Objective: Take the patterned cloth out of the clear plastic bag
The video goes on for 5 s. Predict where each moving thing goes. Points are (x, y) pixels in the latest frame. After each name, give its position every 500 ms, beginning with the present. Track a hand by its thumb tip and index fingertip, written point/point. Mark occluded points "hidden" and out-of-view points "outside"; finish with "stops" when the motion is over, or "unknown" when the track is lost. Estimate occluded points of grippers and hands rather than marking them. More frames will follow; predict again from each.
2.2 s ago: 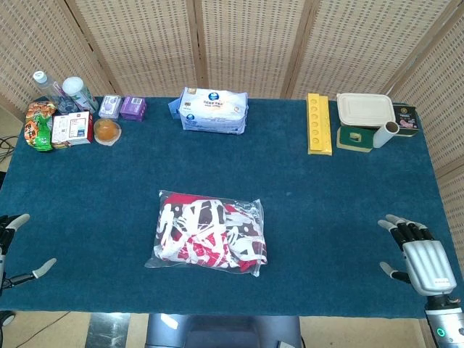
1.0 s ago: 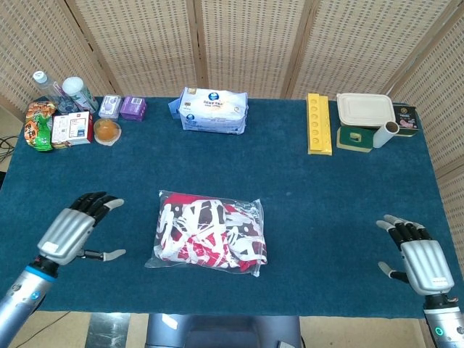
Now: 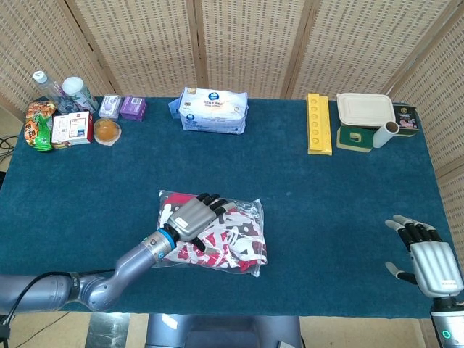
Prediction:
clear plastic bag: (209, 233) (210, 234) (210, 234) (212, 232) (224, 214) (239, 217) (244, 229) (245, 233) (248, 236) stops
red, white and grey patterned cloth: (210, 233) (211, 233) (211, 233) (213, 231) (225, 212) (241, 216) (246, 228) (247, 232) (250, 235) stops
left robot hand: (215, 251)/(235, 205) (220, 263)/(243, 220) (226, 257)/(245, 222) (231, 242)/(244, 213) (231, 217)/(242, 192) (239, 222)/(252, 201) (246, 235)/(261, 216) (248, 240)/(263, 221) (253, 243)/(268, 225) stops
right robot hand: (386, 263)/(385, 222) (391, 264)/(392, 222) (393, 264)/(394, 223) (390, 263)/(391, 221) (377, 255)/(377, 214) (366, 244)/(364, 203) (350, 243)/(344, 206) (327, 246)/(315, 215) (305, 243)/(293, 216) (298, 240)/(287, 213) (296, 235)/(285, 212)

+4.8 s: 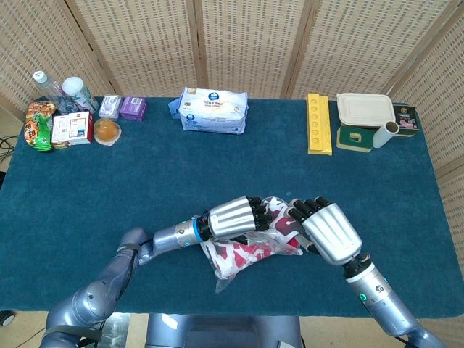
red, white and grey patterned cloth: (252, 236) (252, 236) (253, 238) (253, 239) (254, 239) (256, 239) (259, 238) stops
left robot hand: (256, 244)/(271, 226) (256, 243)/(271, 225) (256, 243)/(272, 227) (256, 244)/(271, 227) (252, 238)/(267, 217) (238, 222)/(256, 197) (204, 213)/(212, 188) (190, 225)/(192, 204) (205, 228)/(205, 211) (209, 226)/(212, 213) (210, 223)/(213, 211)
right robot hand: (296, 236)/(286, 212) (295, 234)/(285, 212) (295, 232)/(285, 212) (294, 230)/(286, 211) (294, 228)/(289, 212) (304, 223)/(299, 210) (310, 223)/(305, 210) (307, 225)/(303, 212) (310, 225)/(305, 213) stops

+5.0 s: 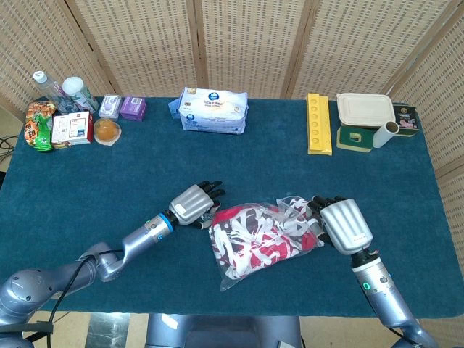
clear plastic bag: (258, 239) (259, 239) (260, 238) (255, 233) (241, 225) (215, 215) (173, 213) (144, 217) (161, 228) (167, 223) (167, 223)
red, white and grey patterned cloth: (261, 237) (262, 237) (264, 236) (259, 231) (246, 225) (246, 212) (268, 212) (294, 220) (295, 222) stops
left robot hand: (210, 223)/(213, 211) (212, 222)/(215, 211) (214, 220)/(217, 210) (208, 212)/(208, 206) (183, 207)/(182, 200) (154, 198)/(155, 190) (117, 191)/(117, 183) (93, 187)/(91, 181) (109, 202)/(105, 156) (87, 206)/(73, 159) (60, 229)/(36, 184)
right robot hand: (312, 225)/(308, 213) (314, 225)/(309, 213) (315, 225)/(310, 213) (310, 228)/(306, 215) (306, 230)/(302, 216) (317, 223)/(313, 211) (346, 217)/(344, 205) (372, 215)/(370, 204) (369, 229)/(369, 191) (376, 239)/(379, 194) (384, 245)/(391, 201)

